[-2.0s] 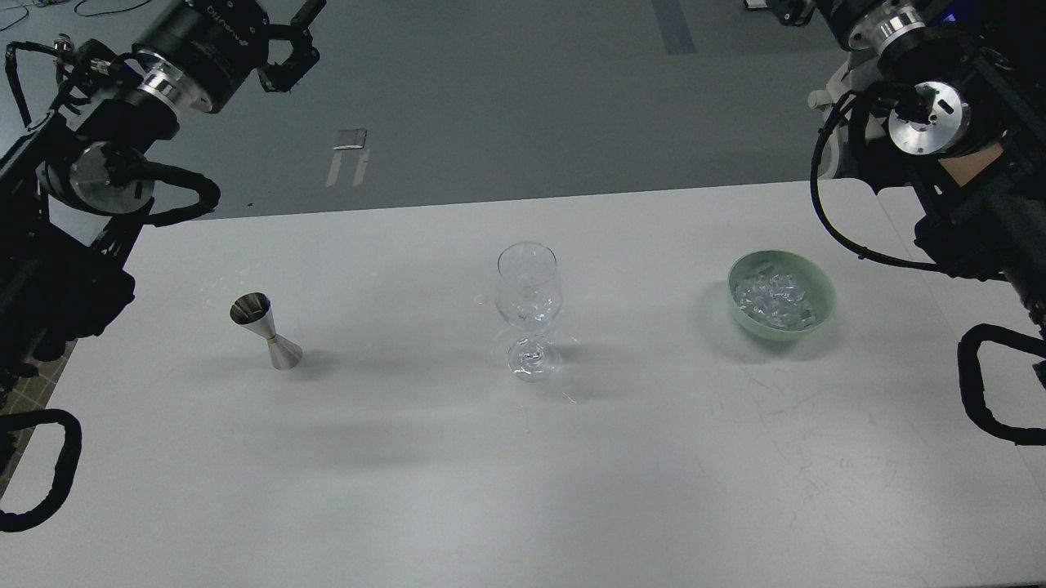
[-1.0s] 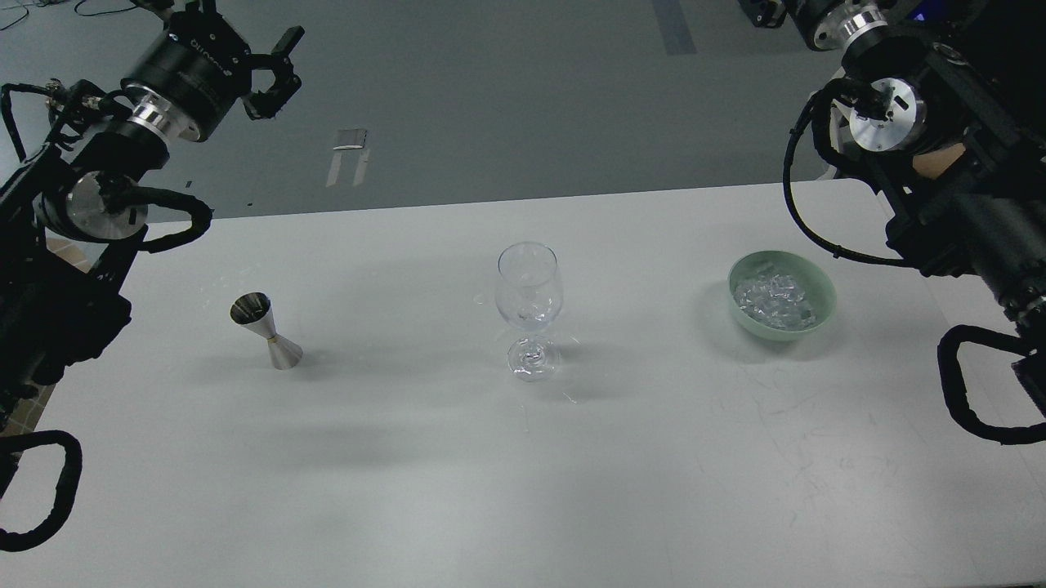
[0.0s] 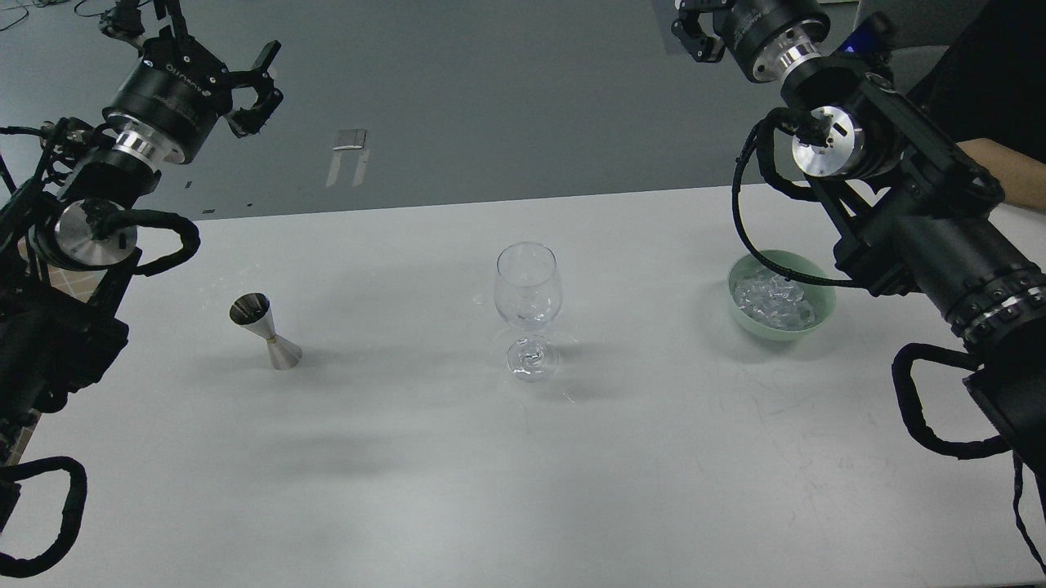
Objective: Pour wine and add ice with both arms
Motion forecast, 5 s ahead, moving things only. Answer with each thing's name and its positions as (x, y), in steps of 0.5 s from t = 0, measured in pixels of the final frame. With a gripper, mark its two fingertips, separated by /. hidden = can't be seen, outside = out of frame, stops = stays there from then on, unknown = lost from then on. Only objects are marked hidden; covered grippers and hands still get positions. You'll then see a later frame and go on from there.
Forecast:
robot's left gripper: outside/(268, 38) outside/(281, 43) outside/(285, 41) outside/(281, 56) (98, 84)/(192, 146) (91, 297)/(186, 324) (154, 353)/(238, 369) (196, 350)/(270, 363) (230, 321)/(300, 336) (256, 311)/(317, 325) (266, 314)/(316, 326)
robot's right gripper: outside outside outside outside outside outside outside/(684, 20) stops

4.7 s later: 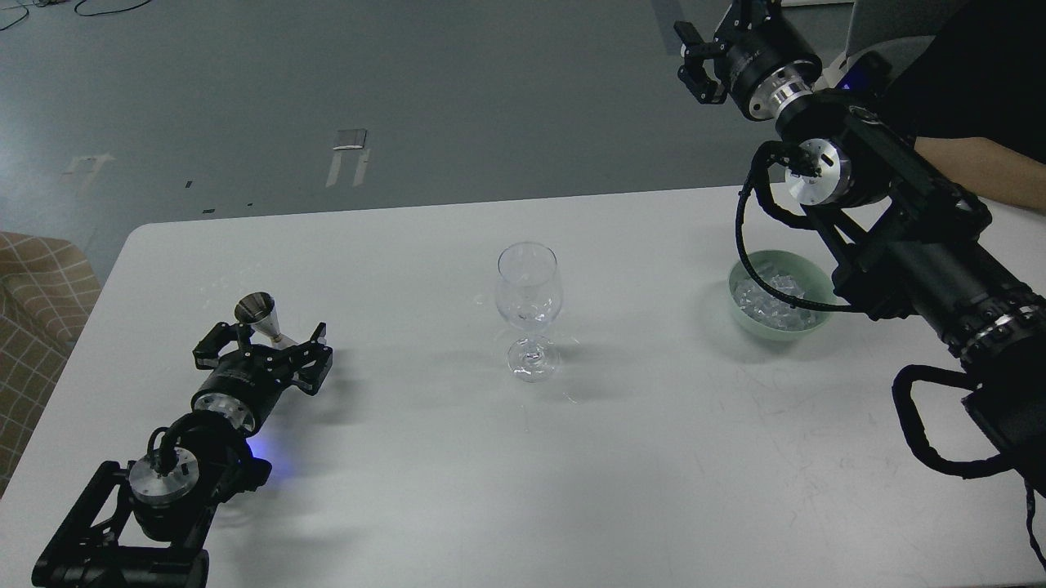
steel jigger: (270, 330) (273, 330) (276, 330) (278, 329) (282, 321) (282, 306) (284, 287) (322, 262) (365, 250) (394, 258) (420, 238)
robot's left gripper: (263, 312)/(317, 324) (268, 318)/(313, 328) (275, 317)/(312, 324) (277, 310)/(307, 316) (284, 306)/(301, 310) (290, 294)/(296, 296) (289, 272)/(296, 274) (323, 239)/(330, 241) (377, 229)/(384, 233) (411, 242)/(416, 248) (436, 225)/(442, 231)
robot's right gripper: outside/(683, 23) outside/(682, 24) outside/(682, 23) outside/(682, 23) outside/(681, 23) outside/(682, 23) outside/(714, 49) (849, 7)/(798, 78) (851, 26)/(800, 95) (846, 32)/(796, 100) (842, 29)/(792, 97)

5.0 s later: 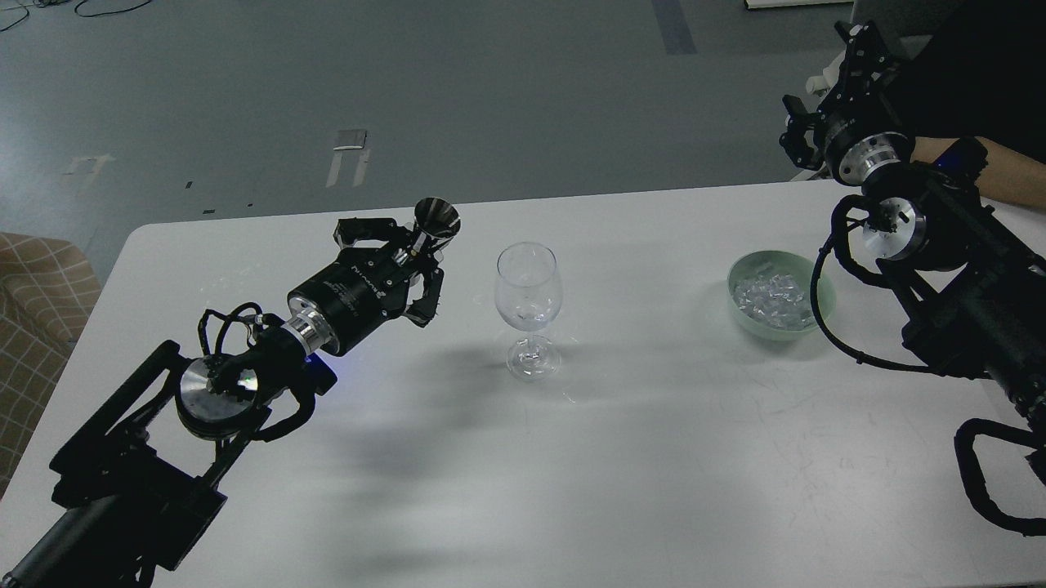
steel jigger: (422, 238) (441, 245) (460, 252) (473, 252) (477, 252) (473, 248) (469, 241) (465, 234) (464, 228) (468, 219) (471, 212)
robot's left gripper: (437, 225)/(443, 231) (467, 228)/(471, 234) (474, 234)/(478, 241) (484, 234)/(488, 241) (489, 235)/(492, 242) (483, 231)/(486, 239) (476, 223)/(478, 231) (473, 218)/(476, 226) (474, 210)/(476, 217) (478, 197)/(481, 205) (478, 196)/(480, 204)

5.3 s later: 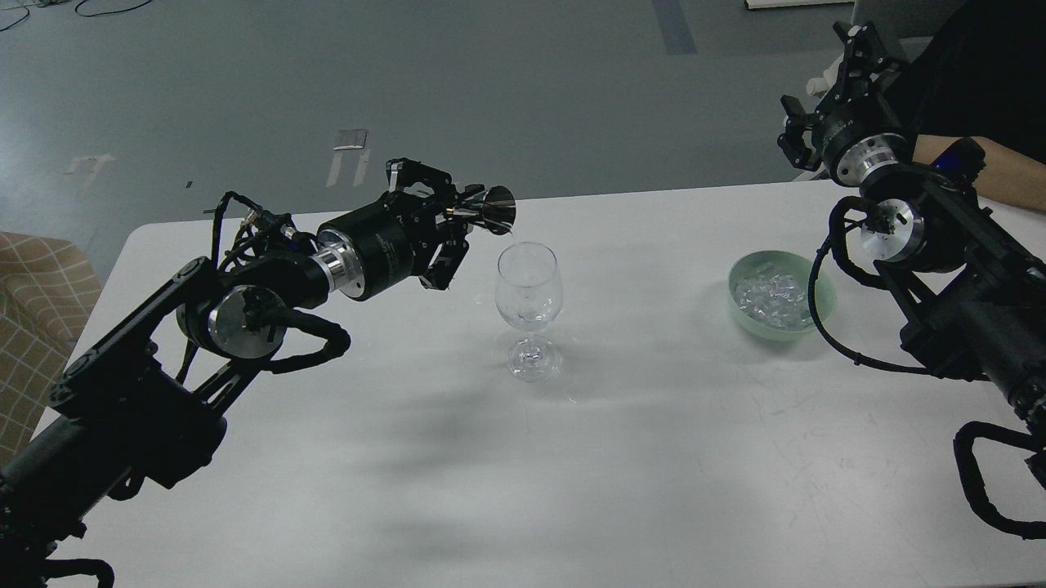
steel jigger: (472, 211) (479, 217) (476, 215) (472, 211) (467, 205) (470, 202) (476, 203) (460, 170) (384, 122) (264, 131) (234, 228)
robot's left gripper: (480, 192)/(482, 199) (484, 197)/(485, 205) (480, 194)/(481, 202) (484, 189)/(484, 197) (466, 181)/(466, 188) (470, 170)/(469, 178) (477, 170)/(475, 178) (477, 143)/(472, 153) (378, 63)/(387, 80) (244, 123)/(260, 131) (219, 239)/(234, 242)

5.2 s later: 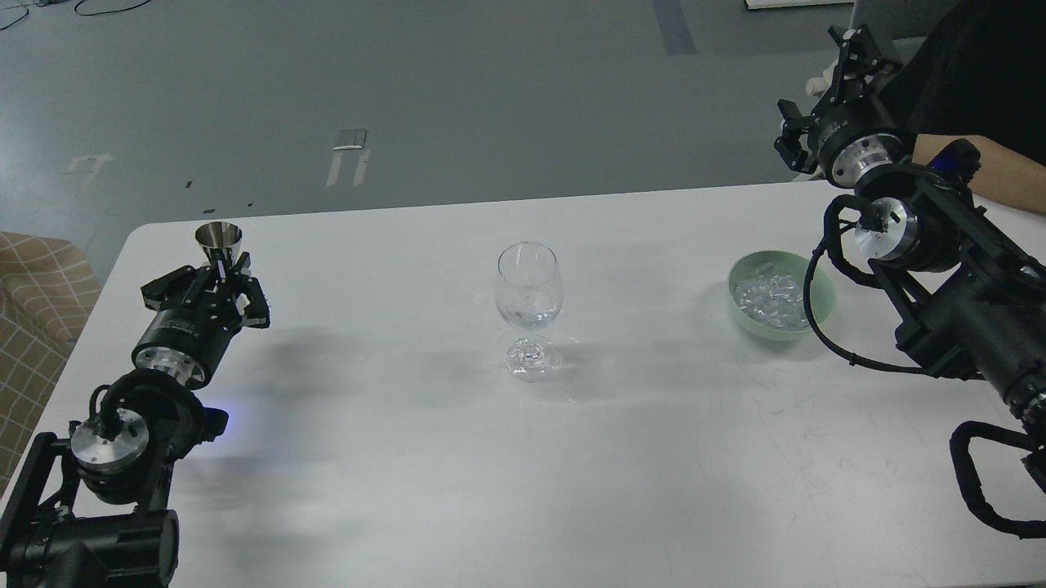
steel jigger: (224, 263) (238, 292) (252, 314) (258, 321) (261, 324) stops
robot's left gripper: (226, 252)/(241, 255) (235, 273)/(258, 274) (238, 285)/(272, 287) (236, 288)/(276, 290) (222, 292)/(291, 297) (206, 310)/(277, 319) (180, 333)/(255, 348) (3, 238)/(91, 292) (52, 51)/(115, 133) (195, 12)/(217, 91) outside/(241, 73)
robot's right gripper: (836, 34)/(787, 102) (832, 37)/(784, 105) (832, 40)/(784, 108) (833, 40)/(785, 107) (833, 39)/(785, 106) (837, 39)/(789, 106) (840, 39)/(791, 106) (837, 37)/(794, 107) (827, 62)/(845, 116) (813, 216)/(872, 208) (792, 275)/(847, 265)

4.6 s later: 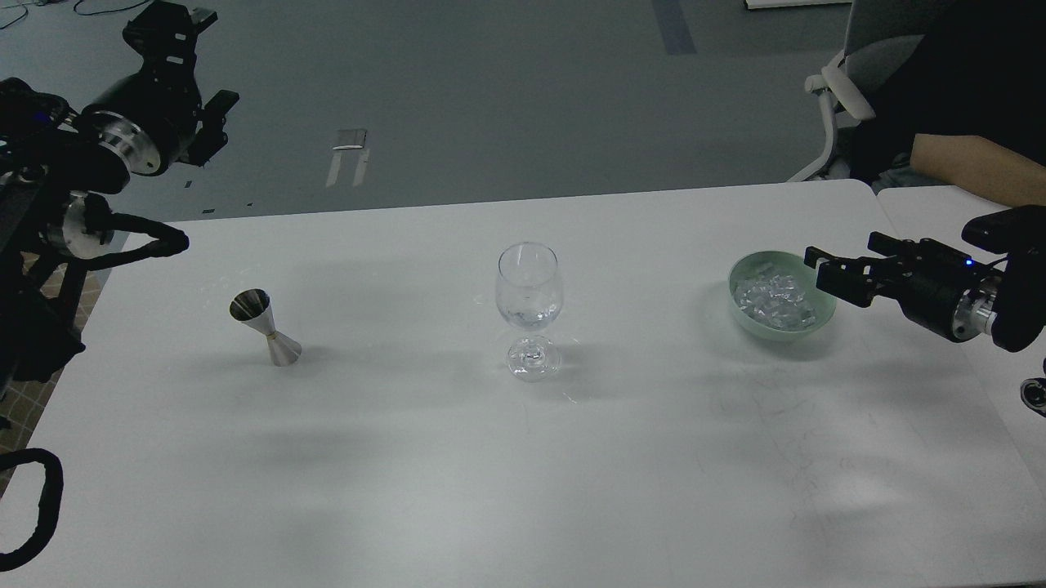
clear ice cube: (778, 289) (778, 289) (778, 289) (781, 285) (782, 265) (784, 240) (763, 198) (655, 208) (549, 222) (526, 238) (518, 247)
robot's left gripper: (205, 11)/(228, 87) outside/(243, 73) stops
robot's right gripper: (809, 259)/(868, 245) (788, 273)/(837, 264) (767, 287)/(800, 280) (766, 289)/(794, 284) (763, 292)/(784, 288) (766, 289)/(771, 288) (749, 207)/(754, 205) (641, 191)/(646, 188) (534, 242)/(538, 238) (506, 252)/(510, 247) (508, 265)/(514, 258)

